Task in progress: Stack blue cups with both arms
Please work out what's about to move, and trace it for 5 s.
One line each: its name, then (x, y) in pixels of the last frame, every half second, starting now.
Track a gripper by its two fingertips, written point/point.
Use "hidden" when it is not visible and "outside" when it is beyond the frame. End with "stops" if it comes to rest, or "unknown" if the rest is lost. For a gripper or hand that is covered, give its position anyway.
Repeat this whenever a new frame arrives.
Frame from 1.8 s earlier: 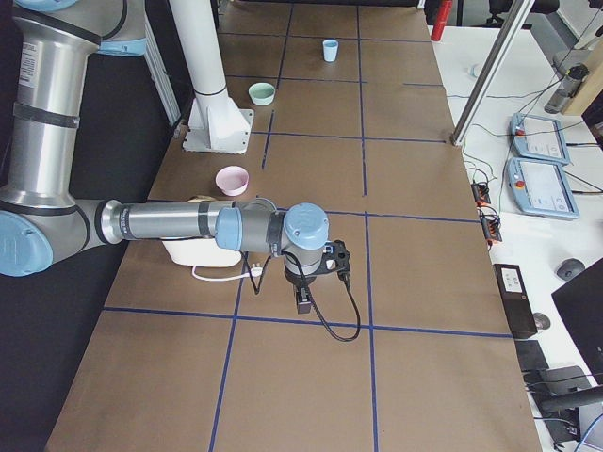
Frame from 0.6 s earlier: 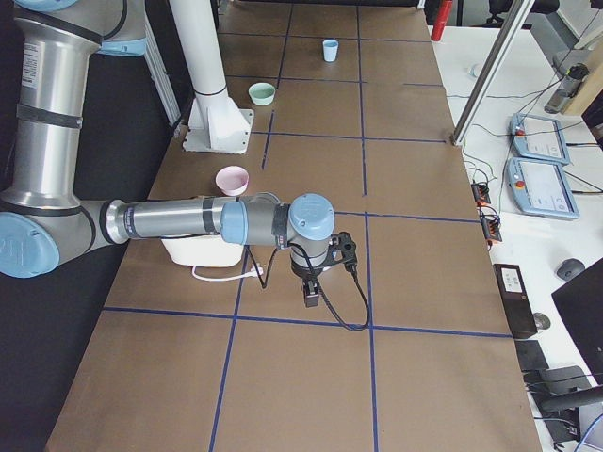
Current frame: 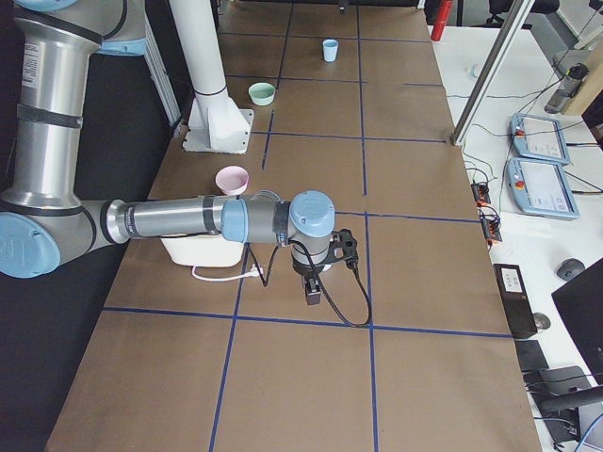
light blue cup: (330, 50) (330, 50) (330, 50) (329, 50) (329, 50) (332, 51) (333, 64) (331, 92) (328, 120) (327, 124) (326, 126)
robot's left gripper: (345, 8)/(341, 16) (336, 29)/(335, 36) (330, 38)/(329, 46) (329, 43)/(328, 51) (328, 48)/(328, 49) (329, 49)/(329, 49) (341, 58)/(341, 58) (335, 94)/(335, 95) (326, 117)/(326, 117) (324, 123)/(324, 124) (324, 112)/(326, 123)

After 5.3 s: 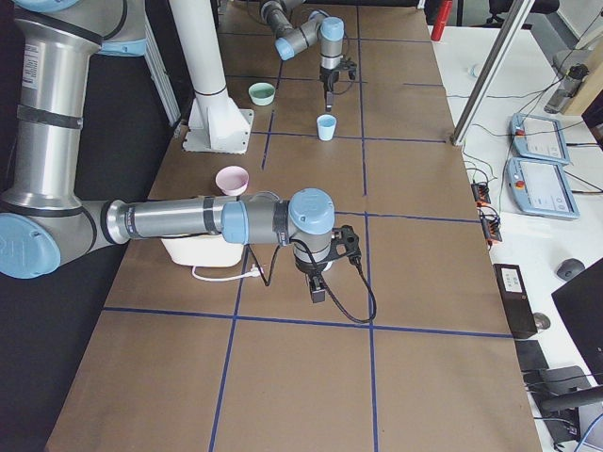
light blue cup: (323, 256) (323, 256) (323, 256) (323, 256) (323, 256) (323, 256) (323, 256) (323, 256) (327, 244) (336, 220) (342, 184)
robot's left gripper: (326, 93)/(327, 105) (338, 50)/(335, 61) (345, 4)/(340, 13) outside outside stops
robot's right gripper: (308, 264)/(316, 296) (308, 264)/(316, 296) (309, 263)/(317, 294) (315, 255)/(320, 286) (322, 237)/(324, 265) (323, 247)/(324, 274) (324, 253)/(326, 279) (320, 260)/(322, 281) (322, 266)/(323, 272) (326, 257)/(326, 258) (344, 189)/(344, 190)

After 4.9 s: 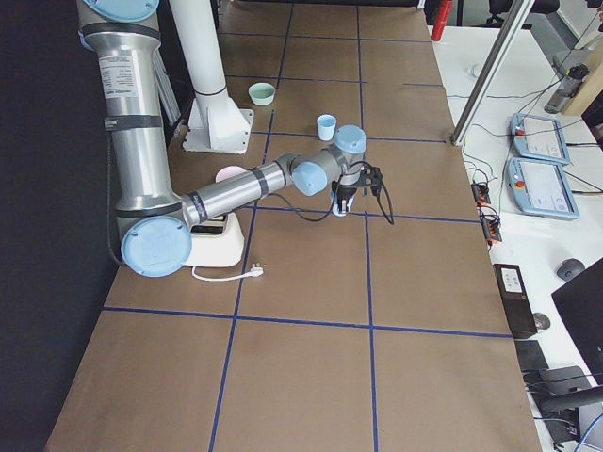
light blue cup: (342, 202) (341, 141) (335, 111) (330, 109) (328, 117) (326, 124) stops
robot's right gripper: (341, 212)/(341, 213) (341, 141)/(340, 142) (330, 116)/(330, 117) (324, 116)/(324, 116) (326, 114)/(324, 120) (334, 106)/(329, 122) (362, 134)/(362, 153) (366, 203)/(374, 228) (327, 266)/(336, 297) (295, 293)/(299, 327) (294, 295)/(297, 329)

